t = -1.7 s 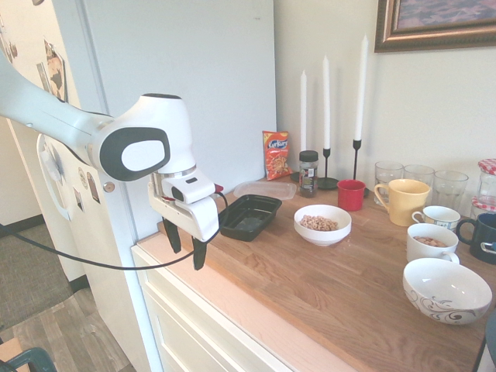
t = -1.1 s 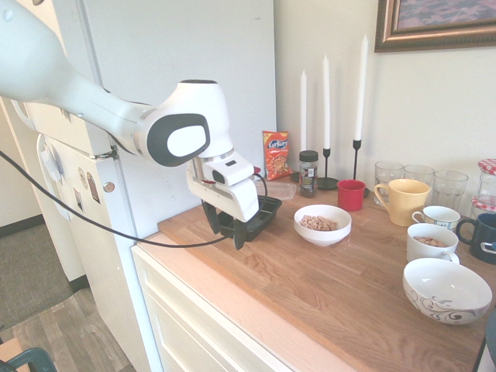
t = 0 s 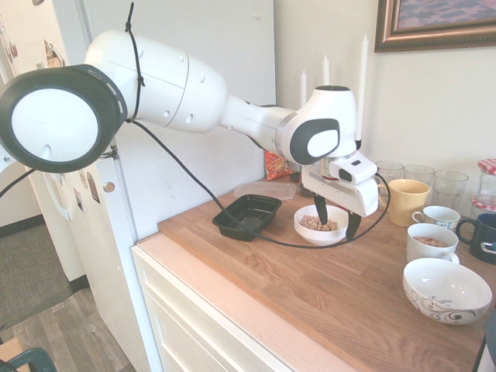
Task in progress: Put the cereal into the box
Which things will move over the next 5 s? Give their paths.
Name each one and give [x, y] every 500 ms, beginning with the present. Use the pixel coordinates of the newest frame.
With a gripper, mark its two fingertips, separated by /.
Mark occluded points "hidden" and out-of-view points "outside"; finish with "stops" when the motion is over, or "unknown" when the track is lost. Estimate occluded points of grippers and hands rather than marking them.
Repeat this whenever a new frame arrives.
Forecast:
plain white bowl: [322, 225] [322, 225] [322, 224] [320, 224] [319, 223] [317, 218] [319, 207] [314, 188] [293, 176] [275, 185] [263, 187]
cereal: [319, 224] [319, 224] [319, 224] [317, 223] [316, 222] [314, 219] [317, 209] [312, 191] [292, 180] [274, 190] [263, 191]
robot gripper: [324, 225]/[349, 240] [325, 234]/[349, 253] [326, 239]/[346, 259] [325, 238]/[339, 253] [325, 237]/[332, 247] [329, 229]/[333, 235] [334, 213]/[339, 219] [330, 191]/[336, 195] [308, 175]/[315, 178] [288, 184]/[295, 186] [275, 182]/[282, 183]

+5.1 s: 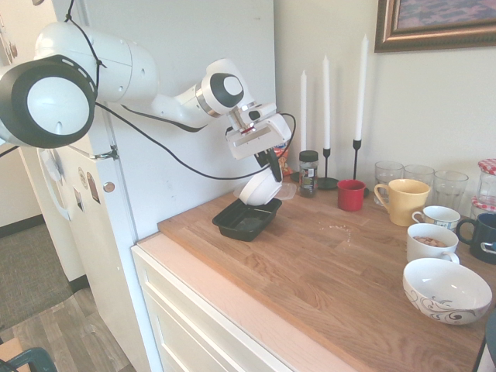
cereal: [260, 191] [261, 195] [262, 197] [262, 197] [260, 202] [255, 211] [253, 214] [250, 217] stops
robot gripper: [272, 181]/[279, 182] [272, 183]/[279, 183] [272, 182]/[279, 180] [271, 177]/[278, 174] [270, 176]/[276, 172] [270, 177]/[275, 172] [267, 175]/[273, 170] [265, 173]/[270, 168] [262, 171]/[267, 165] stops

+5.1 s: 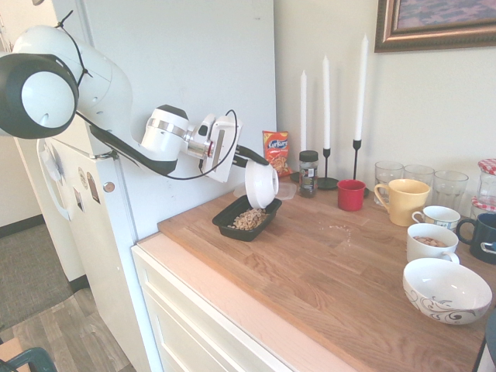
plain white bowl: [261, 184] [263, 181] [274, 180] [294, 183] [314, 204] [326, 222] [333, 229] stops
robot gripper: [263, 170]/[269, 164] [271, 174]/[277, 172] [284, 179]/[291, 180] [305, 186]/[312, 190] [326, 208]/[332, 214] [339, 229]/[344, 236] [346, 240]/[350, 247] [346, 245]/[352, 253] [343, 243]/[349, 251] [339, 234]/[352, 245] [335, 225]/[355, 238]

